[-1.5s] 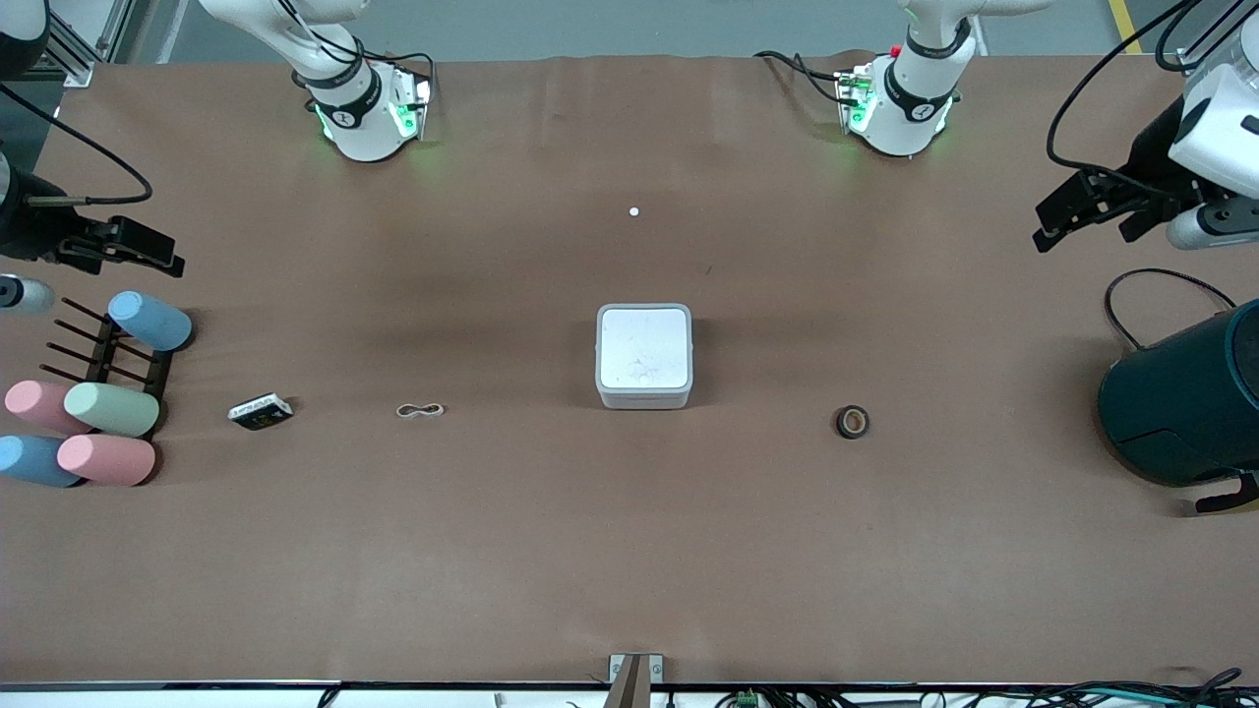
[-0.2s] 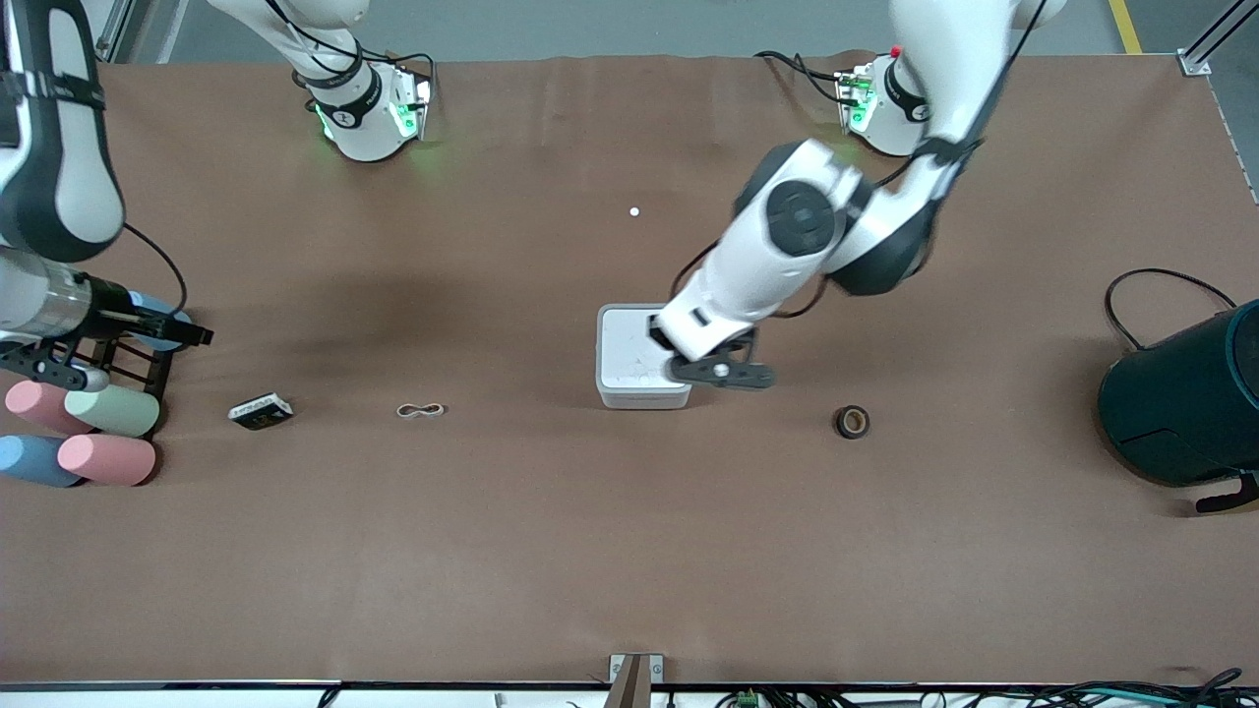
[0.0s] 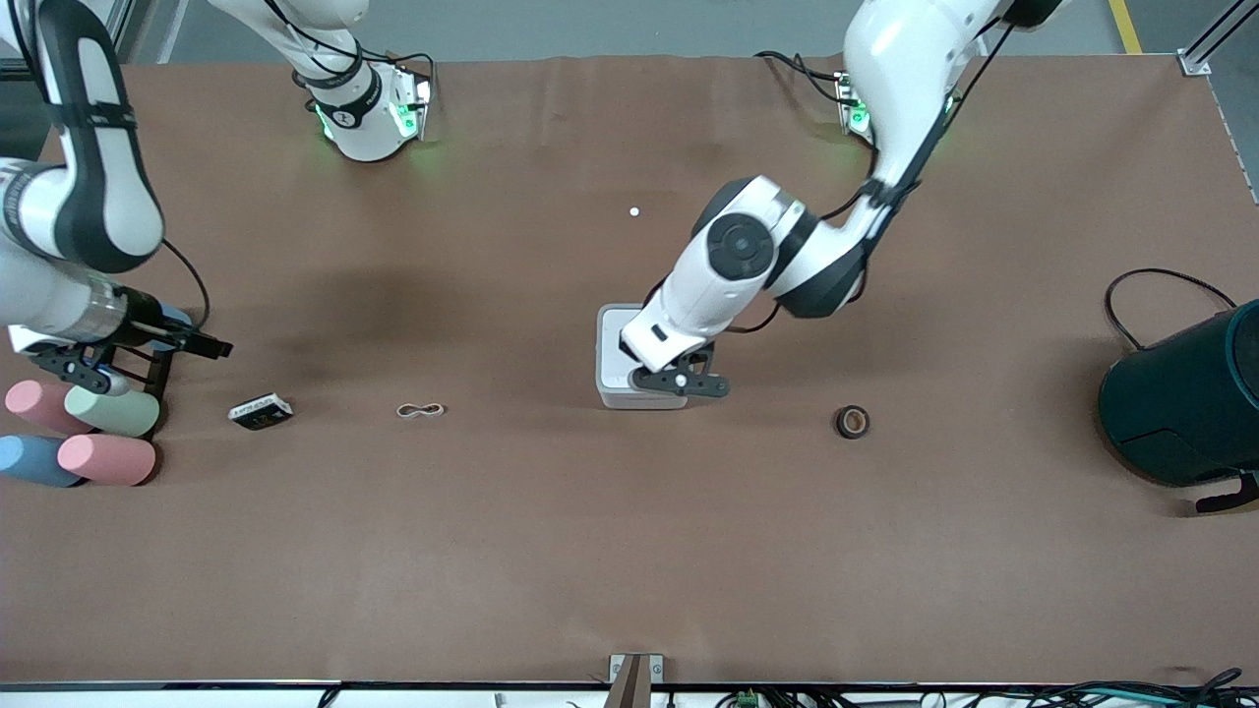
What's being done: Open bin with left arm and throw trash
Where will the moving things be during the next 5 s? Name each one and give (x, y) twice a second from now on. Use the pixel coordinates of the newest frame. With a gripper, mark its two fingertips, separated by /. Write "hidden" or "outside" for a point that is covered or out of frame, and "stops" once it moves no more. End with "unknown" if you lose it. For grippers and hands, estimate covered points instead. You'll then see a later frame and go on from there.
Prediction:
white bin lid: (645, 348) (645, 348) (645, 348) (645, 348) (645, 343) (644, 322) (643, 302) stops
small black and white box: (260, 411) (260, 415) (261, 419) (261, 424) (286, 424) (380, 415) (475, 405) (584, 372) (615, 352) (633, 343) (632, 360)
robot's left gripper: (647, 366)/(648, 366) (644, 375)/(645, 375) (644, 375)/(645, 375) (644, 375)/(645, 375) (644, 373)/(645, 373) (666, 375)/(666, 375) (818, 402)/(824, 402) (862, 444)/(905, 450) (819, 421)/(870, 427) (823, 418)/(869, 424) (834, 420)/(853, 422)
robot's right gripper: (181, 328)/(226, 350) (229, 370)/(257, 406) (242, 381)/(263, 420) (255, 392)/(268, 419) (273, 431)/(275, 440) (344, 435)/(347, 445) (470, 402)/(475, 411) (588, 366)/(596, 372) (625, 347)/(636, 349) (614, 336)/(640, 339) (576, 340)/(618, 348)

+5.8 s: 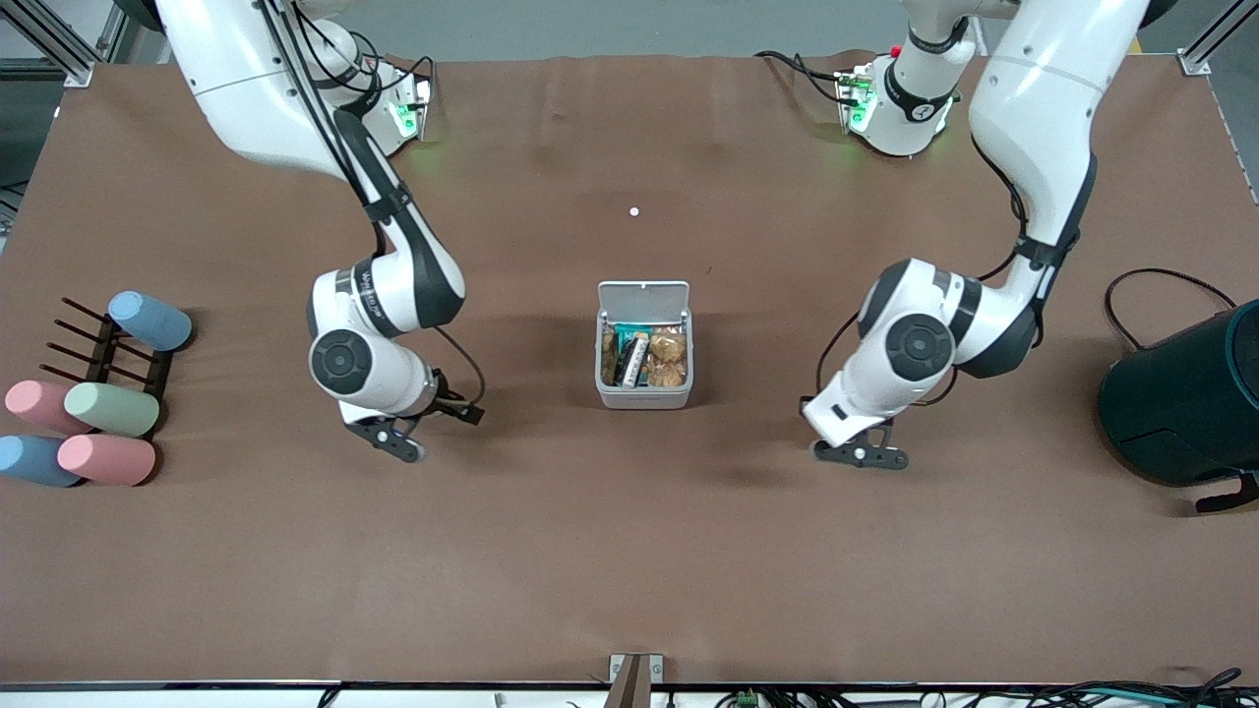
white looped strip: hidden hidden (421, 409) (421, 412) (448, 426) (541, 397) (623, 358) (633, 354) (663, 366) stops
robot's left gripper: (821, 426)/(829, 427) (677, 366)/(685, 366) (648, 353)/(676, 351) (736, 398)/(799, 389) (927, 373)/(1001, 366) (1056, 261)/(1144, 252) (1072, 252)/(1159, 244) (1074, 253)/(1158, 245) (1106, 263)/(1190, 257) stops
robot's right gripper: (430, 389)/(471, 413) (429, 398)/(438, 447) (424, 382)/(426, 431) (416, 402)/(416, 427) (425, 435)/(425, 438) (555, 400)/(556, 403) (631, 346)/(633, 348) (633, 345)/(636, 350) (634, 338)/(642, 350) (600, 365)/(609, 384) (395, 374)/(407, 402)

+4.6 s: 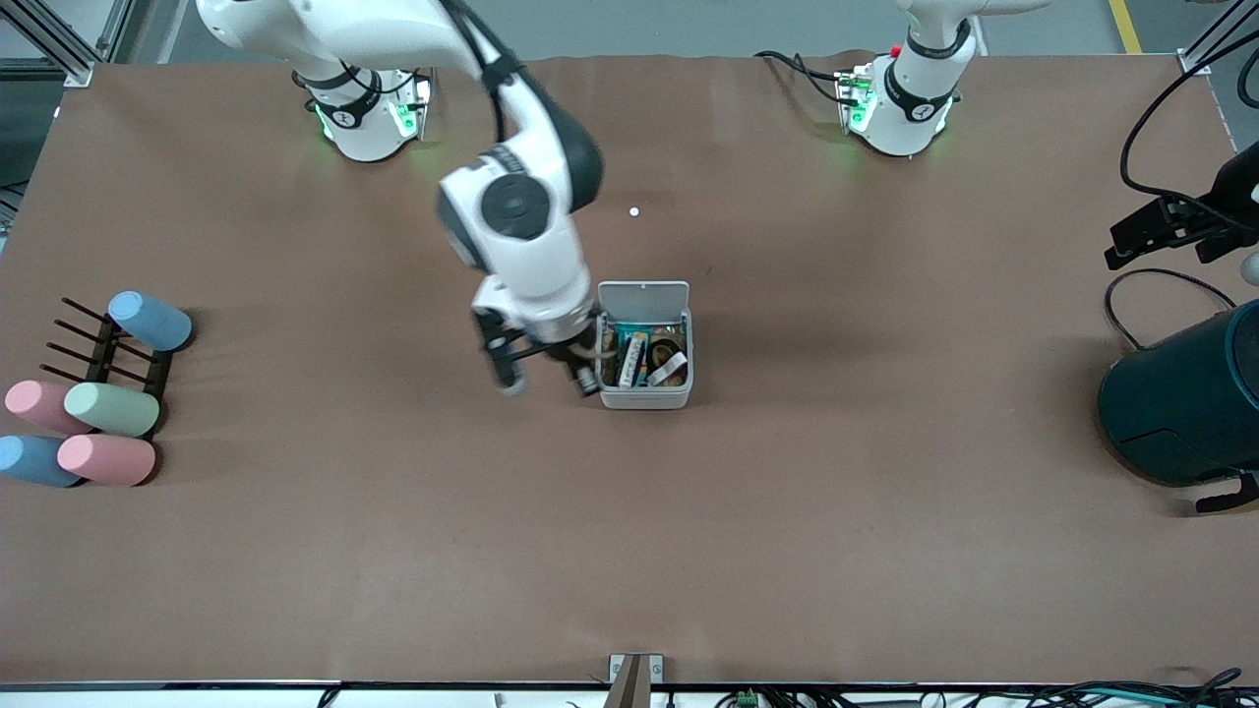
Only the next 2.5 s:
robot's right gripper: (578, 374)/(587, 394) (365, 362)/(379, 390) (162, 263)/(200, 283) (50, 222)/(126, 221) (54, 221)/(141, 215) (60, 227)/(146, 220)

